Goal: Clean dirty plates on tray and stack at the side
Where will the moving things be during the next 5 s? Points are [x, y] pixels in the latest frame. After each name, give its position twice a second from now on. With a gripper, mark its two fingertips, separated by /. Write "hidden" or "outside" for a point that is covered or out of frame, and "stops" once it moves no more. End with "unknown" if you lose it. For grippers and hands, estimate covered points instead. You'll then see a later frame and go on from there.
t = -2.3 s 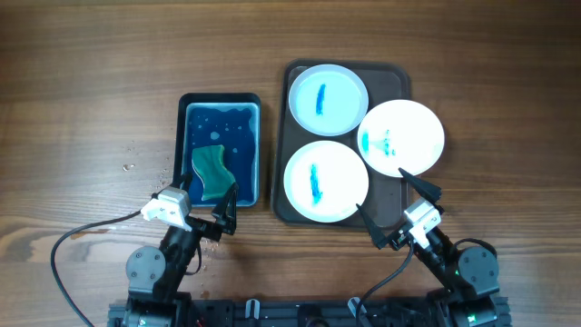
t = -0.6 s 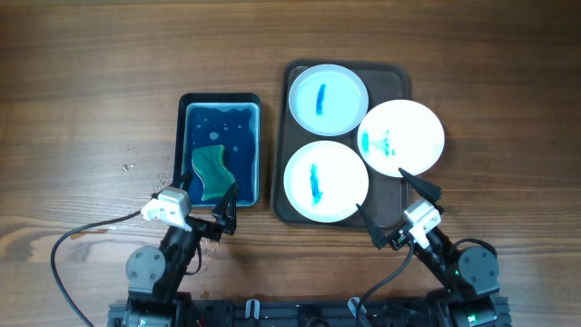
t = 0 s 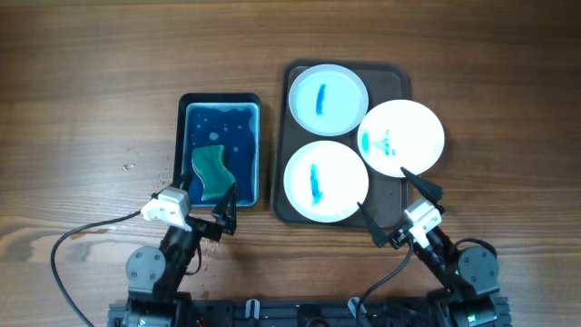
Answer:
robot's left gripper: [191, 173]/[233, 184] [191, 173]/[233, 184] [191, 173]/[233, 184] [192, 171]/[233, 183] [191, 164]/[233, 177] [208, 148]/[248, 144] [199, 182]/[229, 169] [221, 183]/[222, 183] [196, 154]/[221, 145] [206, 160]/[210, 159] [203, 156]/[222, 149]
robot's right gripper: [360, 202]/[400, 169] [360, 202]/[400, 169] [360, 202]/[400, 169] [358, 204]/[398, 170] [368, 181]/[410, 146] [356, 151]/[391, 135] [344, 171]/[371, 169] [342, 169]/[367, 169] [343, 168]/[369, 168] [345, 168]/[369, 168] [376, 177]/[400, 181]

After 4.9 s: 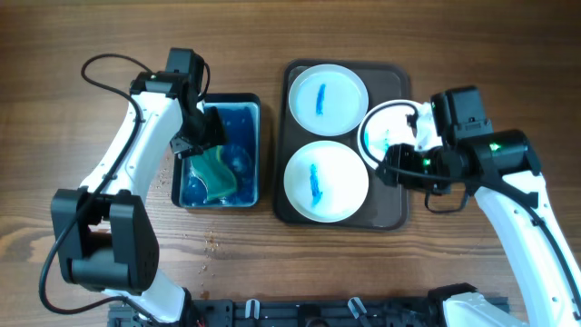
green sponge: [213, 174] [216, 178] [221, 176] [225, 170] [225, 176] [219, 162] [218, 164] [221, 179] [221, 181] [228, 182] [267, 181]
robot's left gripper: [200, 151]/[223, 143] [216, 170]/[217, 169] [210, 161]/[218, 159] [207, 168]/[229, 161] [227, 169]/[227, 169] [218, 140]/[218, 139] [218, 148]/[218, 148] [210, 178]/[229, 173] [215, 172]/[223, 170] [218, 172]/[218, 172] [226, 149]/[226, 149]
robot's right gripper: [378, 173]/[402, 178] [362, 193]/[384, 196] [362, 190]/[379, 192] [360, 183]/[368, 184] [362, 182]/[362, 182] stops

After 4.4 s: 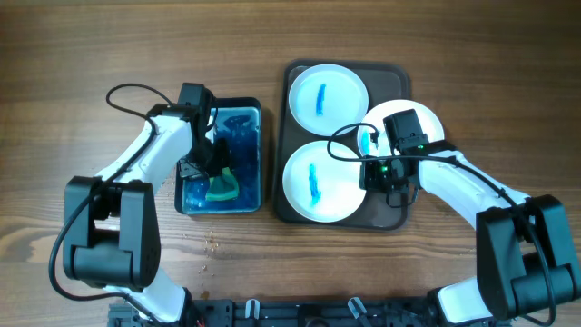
green sponge: [221, 183] [260, 182] [298, 181] [326, 180] [310, 178] [339, 193] [311, 179] [326, 173] [336, 183] [304, 175] [303, 173]
robot's left gripper: [219, 174]/[219, 174] [220, 151]/[220, 151] [305, 142]/[305, 142] [319, 169]/[319, 169] [314, 168]/[315, 168] [335, 190]/[335, 190] [287, 173]/[287, 173] [344, 164]/[344, 164] [343, 182]/[343, 182] [285, 168]/[285, 168] [290, 160]/[296, 160]

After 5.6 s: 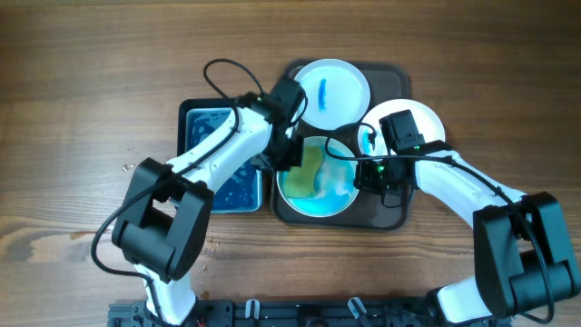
green sponge: [303, 173] [314, 175] [324, 176] [332, 178] [306, 171] [248, 156] [223, 152] [242, 168] [243, 172] [232, 170] [226, 169]
white plate with blue streak: [318, 177] [318, 177] [318, 177] [318, 177] [318, 177] [318, 177] [318, 177] [318, 177] [319, 169] [322, 155] [294, 135]
robot's left gripper: [288, 168]/[288, 168] [313, 174]/[313, 174] [327, 179]/[334, 179] [313, 174]/[326, 173] [307, 169]/[307, 169] [218, 158]/[218, 158] [187, 154]/[187, 154] [217, 164]/[221, 165] [236, 154]/[273, 158] [188, 146]/[229, 129] [147, 139]/[183, 112]
robot's right gripper: [357, 183]/[357, 183] [357, 183]/[357, 183] [357, 183]/[357, 183] [357, 183]/[357, 183] [357, 183]/[357, 183] [357, 183]/[357, 183] [357, 183]/[357, 183] [357, 183]/[357, 183] [357, 183]/[357, 183] [364, 175]/[365, 175] [335, 123]/[335, 123]

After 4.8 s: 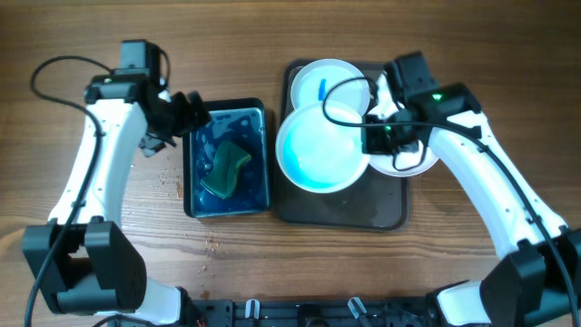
white plate with blue streak: [323, 146] [251, 119] [245, 117] [240, 121] [232, 143] [229, 144] [234, 136] [277, 115] [459, 83] [490, 143] [469, 152]
robot's left gripper: [166, 142]/[205, 119] [141, 141]/[176, 113] stops
robot's right gripper: [366, 144]/[366, 144] [296, 106]/[296, 106] [290, 105]/[290, 104] [278, 112]/[278, 111] [257, 133]/[257, 133] [256, 132]/[256, 132] [263, 125]/[263, 125] [321, 105]/[321, 105] [507, 114]/[507, 114] [524, 169]/[524, 170] [483, 174]/[494, 184]

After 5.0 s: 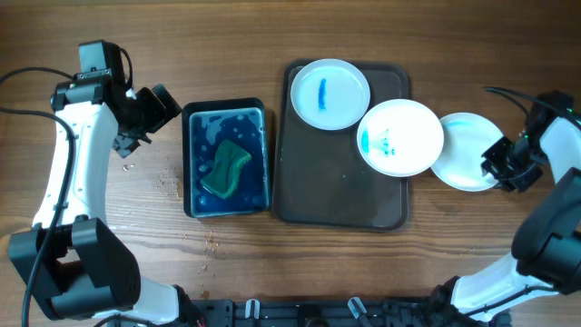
white plate with blue smudges: [400, 138] [400, 138] [397, 141] [380, 152] [354, 169] [333, 182] stops
robot's left gripper: [141, 141]/[176, 113] [141, 141]/[176, 113] [141, 141]/[176, 113] [152, 144]/[185, 115] [191, 148]/[226, 132] [221, 162]/[231, 160] [205, 161]/[228, 153] [207, 178]/[229, 171] [207, 178]/[231, 172] [226, 182]/[227, 182] [219, 167]/[220, 167]
robot's right gripper: [483, 174]/[494, 184] [442, 119]/[465, 129] [435, 147]/[435, 147] [412, 155]/[413, 156] [369, 180]/[379, 182] [376, 169]/[391, 171] [377, 173]/[392, 175] [377, 172]/[392, 174] [377, 172]/[392, 174] [377, 172]/[392, 174] [384, 168]/[401, 172]

